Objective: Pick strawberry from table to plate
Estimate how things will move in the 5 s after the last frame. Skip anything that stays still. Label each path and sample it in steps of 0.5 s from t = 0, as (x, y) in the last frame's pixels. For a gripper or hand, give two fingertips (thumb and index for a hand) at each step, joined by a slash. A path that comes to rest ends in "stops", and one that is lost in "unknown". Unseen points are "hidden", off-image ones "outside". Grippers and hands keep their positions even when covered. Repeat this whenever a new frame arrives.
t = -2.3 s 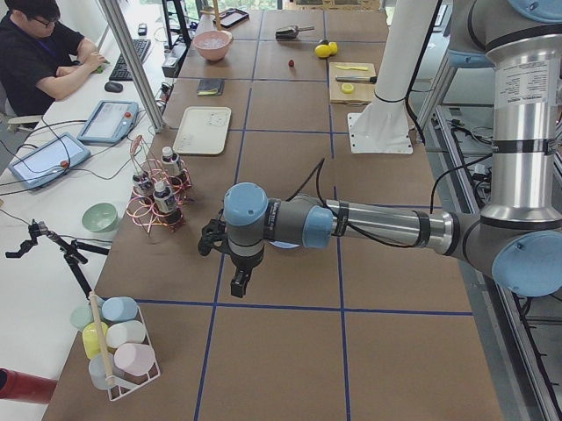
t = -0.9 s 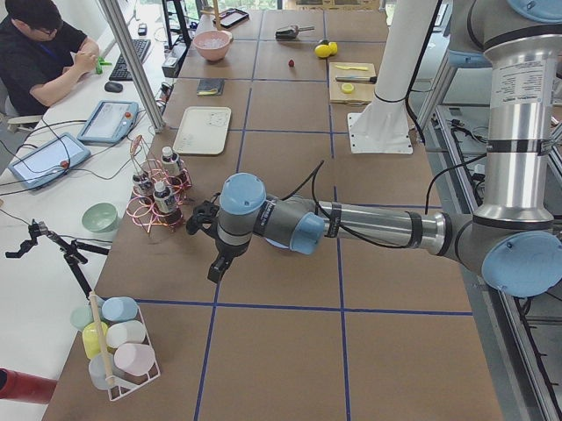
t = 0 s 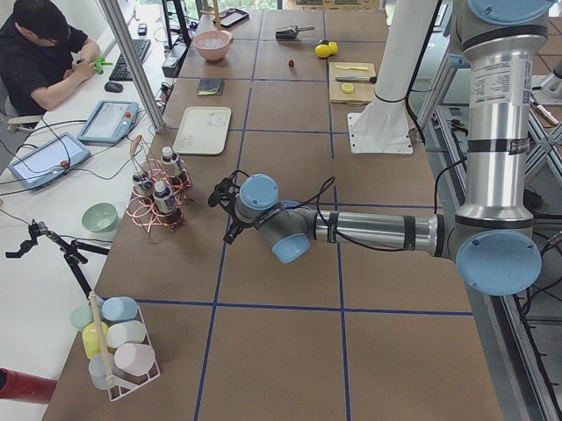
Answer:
blue plate: (284, 225) (284, 225) (284, 225) (286, 220) (288, 213) (289, 207) (289, 185) (288, 157) (286, 130) (289, 128) (293, 129)
robot's left gripper: (231, 237)/(247, 215) (262, 245)/(268, 223) (280, 250)/(282, 235) (284, 254)/(286, 239) (286, 249)/(287, 243) (287, 236)/(287, 235) (277, 202)/(277, 201) (265, 162)/(265, 161) (283, 143)/(283, 143) (294, 146)/(294, 145) (293, 146)/(293, 146)

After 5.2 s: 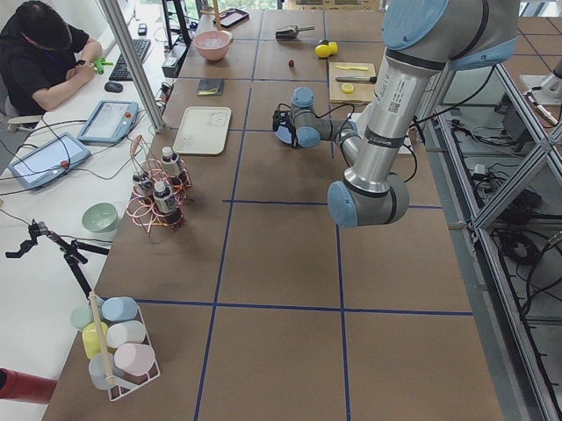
human hand on the right: (81, 64)/(69, 71) (81, 64)/(69, 71) (81, 64)/(69, 71) (81, 64)/(69, 71) (81, 64)/(69, 71) (81, 64)/(69, 71) (81, 64)/(69, 71) (81, 64)/(69, 71) (81, 64)/(69, 71) (82, 65)/(71, 73) (85, 70)/(79, 79)
robot's left gripper: (293, 146)/(293, 145) (286, 145)/(287, 144) (284, 144)/(284, 144) (283, 144)/(283, 143) (278, 149)/(280, 138) (242, 158)/(251, 143) (202, 214)/(215, 193) (212, 297)/(226, 267) (231, 312)/(243, 279) (231, 303)/(242, 271) (229, 302)/(241, 270)
robot's right gripper: (283, 9)/(281, 4) (283, 9)/(281, 4) (283, 9)/(281, 4) (283, 9)/(281, 4) (281, 8)/(279, 3) (279, 4)/outside (279, 5)/(275, 1) (279, 12)/(276, 9) (283, 40)/(281, 34) (286, 61)/(286, 54) (290, 63)/(288, 54)

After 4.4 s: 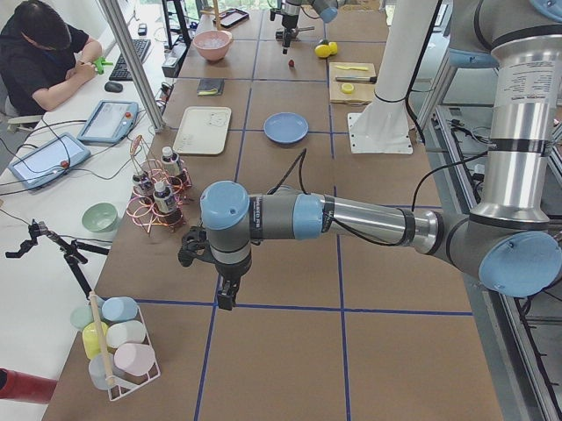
red strawberry: (291, 63) (291, 63) (291, 63) (291, 63) (291, 63) (291, 63) (291, 63) (291, 63) (291, 63) (286, 68) (280, 82)
human hand on the right: (81, 64)/(69, 71) (84, 69)/(77, 77) (86, 72)/(80, 80) stops
robot's right gripper: (285, 59)/(284, 52) (290, 62)/(288, 54) (290, 65)/(288, 56) (292, 69)/(290, 60) (291, 70)/(289, 61) (289, 72)/(287, 64) (288, 72)/(287, 65) (289, 72)/(288, 65) (290, 73)/(288, 66) (287, 72)/(286, 69) (276, 87)/(276, 85)

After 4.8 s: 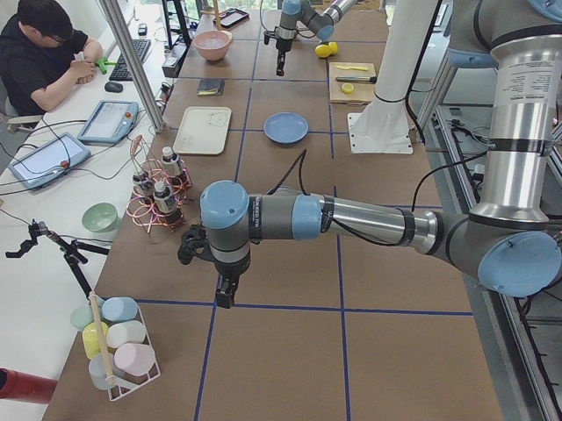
red strawberry: (280, 73) (280, 95) (279, 118) (281, 126) (284, 128) stops
robot's right gripper: (279, 80)/(279, 77) (276, 99)/(276, 96) (276, 126)/(277, 123) (283, 138)/(284, 134) (285, 137)/(286, 133) (285, 135)/(286, 131) (284, 133)/(285, 129) (283, 134)/(285, 128) (271, 121)/(274, 109) (249, 74)/(249, 64) (257, 33)/(255, 23)

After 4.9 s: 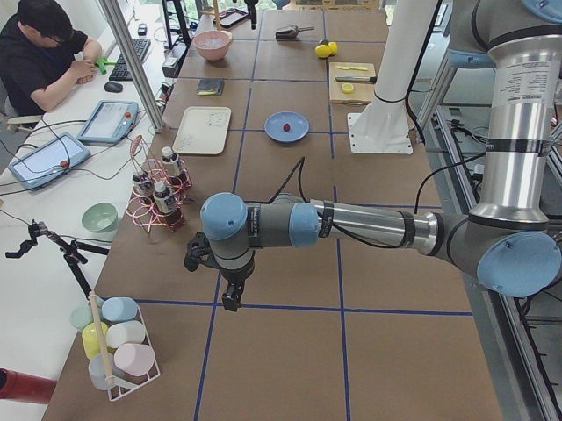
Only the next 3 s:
robot's right gripper: (255, 36)/(252, 26) (273, 15)/(274, 6) (281, 13)/(283, 6) stops

